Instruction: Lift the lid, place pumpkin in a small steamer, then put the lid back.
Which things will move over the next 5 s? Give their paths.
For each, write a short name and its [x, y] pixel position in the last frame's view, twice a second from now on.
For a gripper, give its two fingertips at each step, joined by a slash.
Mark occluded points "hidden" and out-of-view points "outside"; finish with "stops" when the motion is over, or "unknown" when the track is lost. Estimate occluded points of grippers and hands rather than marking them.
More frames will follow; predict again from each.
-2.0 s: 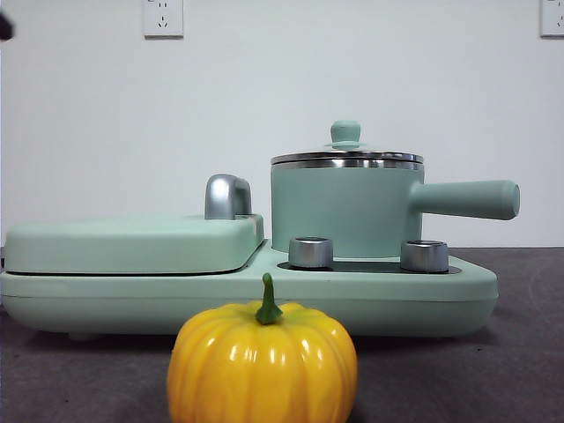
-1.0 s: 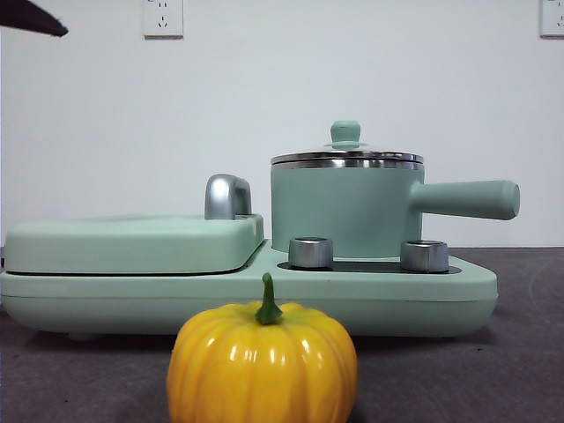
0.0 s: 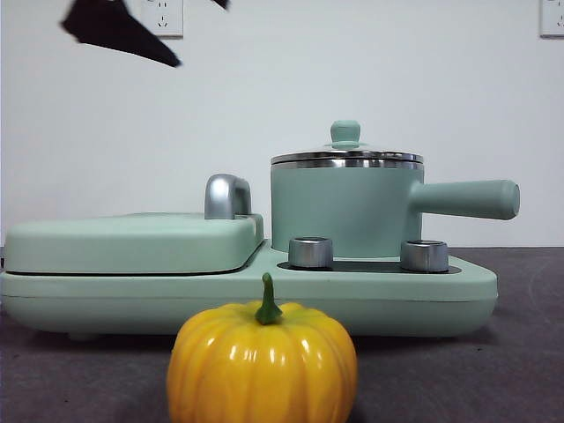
glass lid with green knob: [347, 149] [347, 149] [347, 149] [347, 149] [347, 149] [328, 139] [256, 101] [175, 96] [128, 100] stops
yellow toy pumpkin: [262, 366] [262, 366] [262, 366] [262, 366] [262, 366] [262, 366] [262, 366] [262, 366] [262, 366] [262, 366] [278, 363]
left gripper: [181, 64]/[227, 9] [254, 90]/[307, 57] [311, 114]/[367, 91] [330, 145]/[379, 133] [332, 143]/[362, 138] [315, 131]/[344, 126] [245, 87]/[273, 85] [166, 82]/[193, 81] [119, 85]/[144, 85] stops
right gripper: outside outside outside outside outside outside [379, 0]/[442, 52] [226, 85]/[328, 154] [175, 297]/[300, 299] [184, 414]/[322, 361] [206, 405]/[333, 355]

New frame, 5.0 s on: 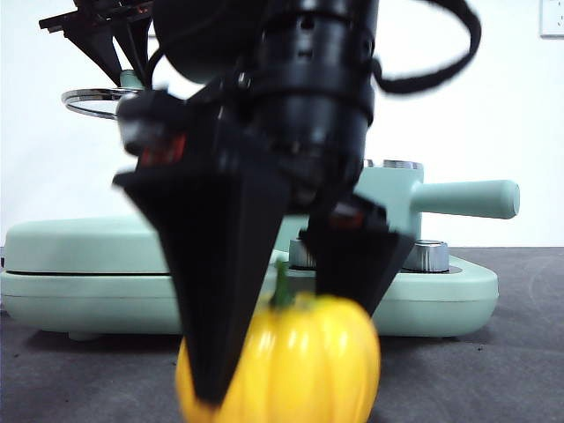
glass lid with green knob: [129, 100] [123, 100] [123, 100] [123, 100] [124, 100] [125, 100] [130, 100] [207, 89] [308, 92] [342, 129] [348, 145]
yellow toy pumpkin: [279, 363] [279, 87] [334, 136] [357, 178] hidden hidden hidden hidden hidden hidden hidden
left gripper: [122, 87]/[146, 86] [115, 87]/[142, 87] [115, 87]/[142, 87] [115, 87]/[142, 87] [116, 87]/[142, 87] [117, 87]/[144, 87] [121, 87]/[148, 86] [196, 73]/[223, 71] [292, 77]/[323, 73] [327, 116]/[357, 112] [334, 137]/[363, 132]
right gripper: [207, 405]/[333, 354] [237, 85]/[320, 108] [302, 139]/[367, 150] [325, 185]/[386, 190] [310, 208]/[371, 212] [312, 179]/[380, 185] [325, 61]/[399, 80] outside outside outside outside

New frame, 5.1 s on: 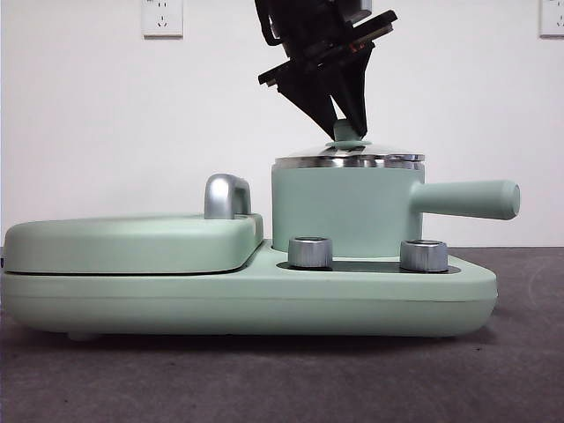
left gripper: [336, 141]/[364, 137] [334, 142]/[362, 137] [332, 142]/[361, 138] [322, 144]/[360, 139] [283, 105]/[334, 93] [233, 21]/[282, 0] outside outside outside outside outside

